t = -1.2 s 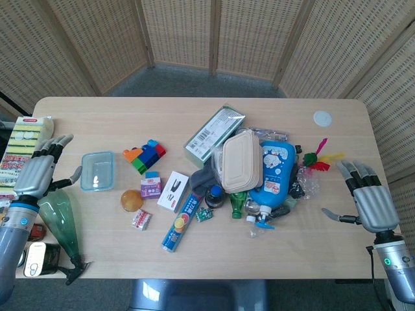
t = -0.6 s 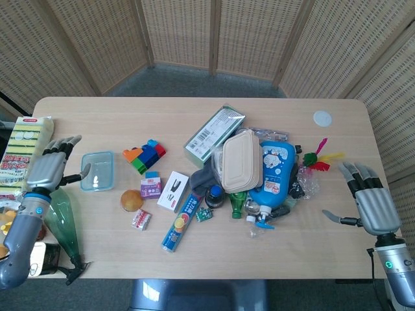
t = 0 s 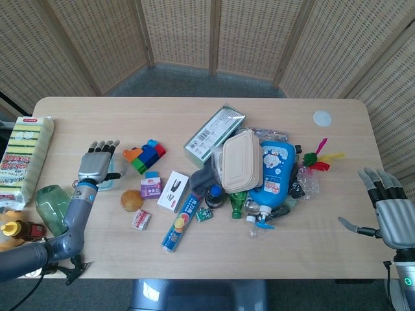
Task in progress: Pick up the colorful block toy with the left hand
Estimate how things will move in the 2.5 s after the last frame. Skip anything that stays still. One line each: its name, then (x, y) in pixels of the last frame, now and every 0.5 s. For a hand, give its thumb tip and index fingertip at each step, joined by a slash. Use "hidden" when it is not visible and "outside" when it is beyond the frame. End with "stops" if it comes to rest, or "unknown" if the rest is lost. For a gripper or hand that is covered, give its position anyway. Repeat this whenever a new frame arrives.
colorful block toy: (145, 156) (145, 156) (146, 156) (148, 152) (148, 137) (148, 110)
left robot hand: (126, 165)/(119, 141) (143, 166)/(136, 139) (150, 166)/(146, 140) (149, 164)/(149, 135) (148, 151)/(148, 119) (146, 128)/(148, 88)
right robot hand: (338, 218)/(359, 171) (344, 221)/(366, 174) (347, 223)/(370, 175) (348, 223)/(371, 176) (344, 223)/(366, 175) (342, 224)/(364, 176)

